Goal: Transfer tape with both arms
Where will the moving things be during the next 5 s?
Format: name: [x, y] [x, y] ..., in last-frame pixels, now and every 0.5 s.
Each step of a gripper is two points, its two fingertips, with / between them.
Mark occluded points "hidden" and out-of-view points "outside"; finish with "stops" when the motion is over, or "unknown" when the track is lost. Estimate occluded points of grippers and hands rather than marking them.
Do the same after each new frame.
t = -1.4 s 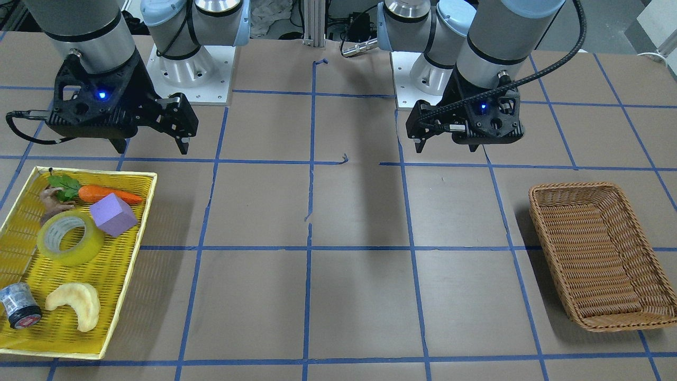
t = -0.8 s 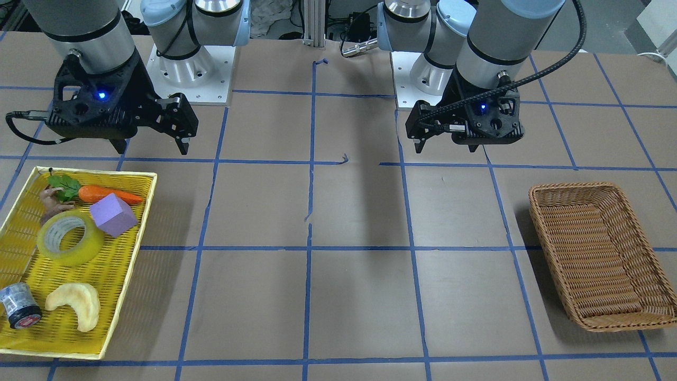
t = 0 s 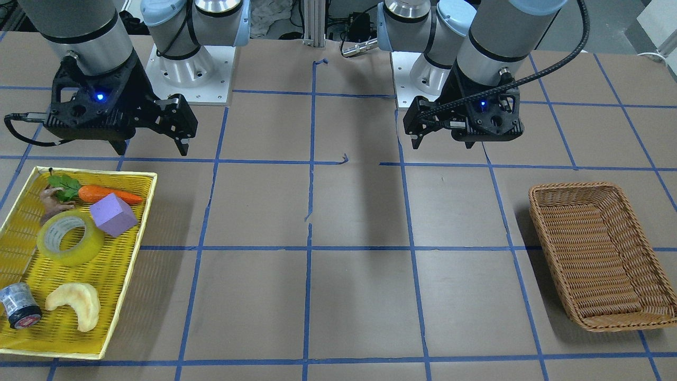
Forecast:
robot's right gripper: [184, 151]/[127, 151] [179, 150]/[122, 149] [177, 146]/[121, 145] [175, 147]/[118, 145] [175, 147]/[118, 146] [165, 151]/[108, 151] [74, 172]/[17, 184] [45, 218]/outside [70, 232]/[33, 246] [63, 237]/[38, 246] [53, 240]/[44, 243]

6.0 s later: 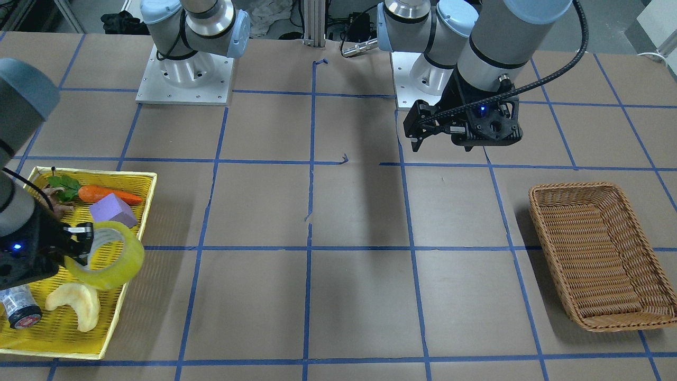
yellow tape roll: [105, 256] [174, 272] [243, 288] [298, 301] stops
robot's left gripper: [463, 148]/[416, 149] [463, 148]/[416, 149] [465, 149]/[417, 149] [464, 149]/[417, 150] [465, 149]/[418, 150] [468, 156]/[420, 157] [470, 158]/[421, 157] [469, 158]/[419, 157] [453, 184]/[403, 182] [399, 244]/[349, 237] [352, 282]/[305, 274]
robot's right gripper: [84, 260]/[72, 264] [199, 271]/[188, 272] [263, 291]/[253, 291] [283, 297]/[274, 297] [298, 291]/[261, 290] [271, 244]/[220, 243] [205, 175]/[147, 175] [191, 143]/[133, 143] stops

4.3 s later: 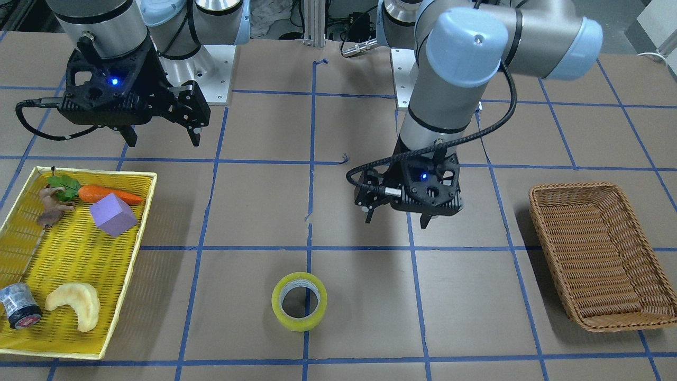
yellow tape roll: [299, 302] [299, 302] [299, 302] [299, 302] [300, 302] [300, 302] [318, 299] [364, 290] [477, 263] [584, 238] [587, 239]
robot's left gripper: [418, 224]/[368, 219] [366, 276]/[316, 267] [346, 282]/[303, 274] [345, 291]/[304, 284] [342, 307]/[301, 300] [344, 306]/[310, 299] [343, 305]/[334, 302] [384, 300]/[374, 298] [490, 279]/[480, 278] [610, 243]/[600, 241] [626, 228]/[617, 227]

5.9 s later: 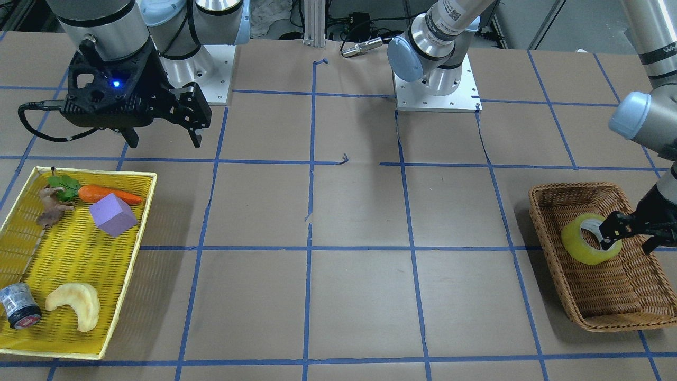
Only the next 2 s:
robot's left gripper: [636, 251]/[604, 248] [604, 245]/[564, 243] [543, 221]/[499, 221] [492, 191]/[445, 189] [472, 163]/[422, 161]

